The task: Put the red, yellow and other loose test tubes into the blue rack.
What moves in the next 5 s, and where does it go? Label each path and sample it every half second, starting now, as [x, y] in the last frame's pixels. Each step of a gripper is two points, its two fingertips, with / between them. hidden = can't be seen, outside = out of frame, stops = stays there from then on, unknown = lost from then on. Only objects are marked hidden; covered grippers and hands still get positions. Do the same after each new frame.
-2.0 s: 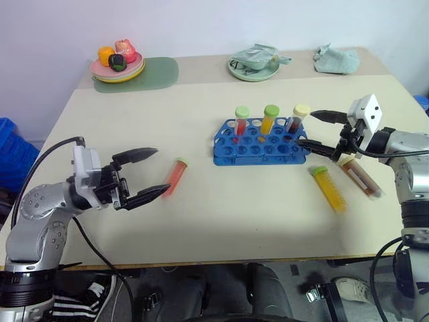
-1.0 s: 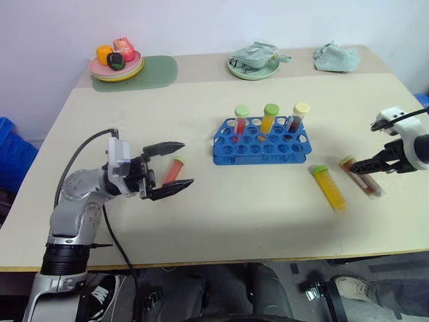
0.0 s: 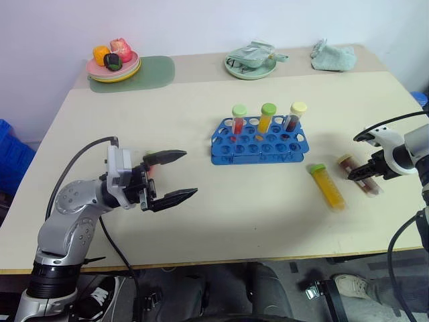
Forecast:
brown test tube with cream cap: [360, 176] [357, 153] [351, 126] [339, 107] [304, 125] [298, 129] [300, 128] [299, 132] [298, 138] stops
red test tube with light green cap: [145, 172] [126, 170] [110, 169] [95, 169] hidden hidden hidden hidden hidden [99, 170] [100, 170]
left gripper: [187, 153]/[198, 189] [185, 152]/[195, 188] [183, 151]/[193, 187] [181, 147]/[190, 183] [180, 145]/[189, 181] [177, 142]/[186, 179] [178, 141]/[187, 178] [178, 141]/[187, 178] [178, 143]/[187, 180] [182, 146]/[191, 182] [189, 149]/[199, 185]
right gripper: [351, 172]/[347, 178] [350, 150]/[345, 155] [345, 124]/[338, 126] [334, 107]/[324, 107] [307, 122]/[292, 124] [302, 125]/[287, 129] [304, 124]/[288, 128] [303, 128]/[286, 132] [317, 125]/[291, 134] [334, 140]/[308, 157] [330, 162]/[318, 174]

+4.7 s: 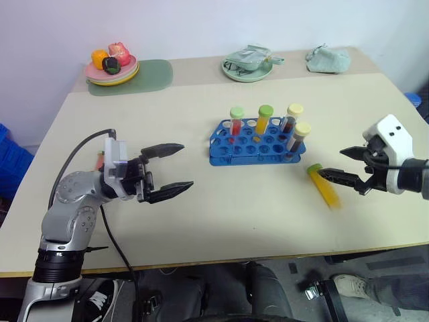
brown test tube with cream cap: [298, 142] [298, 142] [298, 142] [298, 142] [298, 142] [301, 143] hidden [289, 140] stops
yellow test tube with green cap: [326, 187] [326, 187] [326, 187] [326, 187] [318, 182] [272, 145] [264, 125] [262, 132] [261, 132] [260, 136] [260, 142]
red test tube with light green cap: [99, 170] [101, 170] [101, 170] [101, 170] [101, 170] [101, 170] [96, 172] [90, 176] stops
left gripper: [185, 146]/[194, 182] [192, 151]/[202, 188] [190, 152]/[202, 189] [189, 155]/[202, 191] [189, 154]/[201, 190] [185, 148]/[198, 184] [179, 147]/[190, 182] [178, 143]/[190, 178] stops
right gripper: [339, 152]/[316, 172] [324, 170]/[319, 176] [318, 178]/[313, 185] [318, 188]/[314, 194] [316, 182]/[311, 188] [276, 143]/[264, 155] [269, 123]/[253, 128] [269, 130]/[253, 133] [268, 130]/[252, 133] [268, 128]/[248, 136] [279, 122]/[253, 142]

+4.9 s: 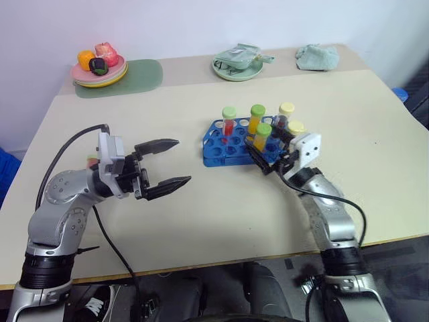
red test tube with light green cap: [90, 176] hidden hidden [90, 176] [90, 176] [90, 176] [86, 174] [103, 133] [147, 81] [221, 115] [236, 128]
left gripper: [180, 142]/[192, 176] [158, 143]/[170, 173] [112, 150]/[114, 163] [84, 158]/[80, 161] [94, 168]/[90, 171] [99, 177]/[95, 178] [95, 176]/[91, 178] [111, 138]/[107, 140] [143, 85]/[162, 90] [218, 110]/[231, 119] [231, 123]/[245, 131]
right gripper: [271, 123]/[244, 140] [299, 120]/[278, 151] [274, 124]/[263, 162] [259, 127]/[253, 169] [259, 128]/[252, 170] [260, 131]/[253, 173] [261, 132]/[253, 174] [268, 132]/[259, 172] [279, 128]/[267, 165] [286, 129]/[271, 165] [290, 130]/[274, 166]

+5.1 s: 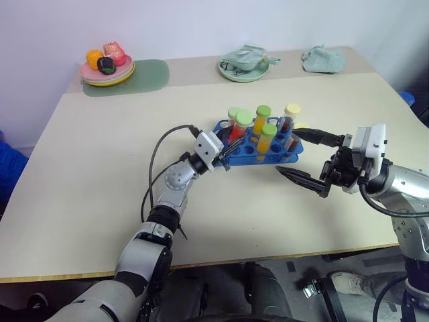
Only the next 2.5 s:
red test tube with light green cap: [239, 131] [241, 134] [239, 137] [239, 138] [238, 139] [240, 144]
left gripper: [233, 125]/[247, 134] [236, 130]/[249, 138] [233, 134]/[247, 141] [234, 135]/[248, 141] [232, 135]/[248, 143] [227, 131]/[248, 154]
right gripper: [291, 131]/[275, 166] [292, 130]/[277, 167] [295, 134]/[279, 169] [297, 145]/[284, 178] [298, 143]/[284, 177] [298, 141]/[284, 174]

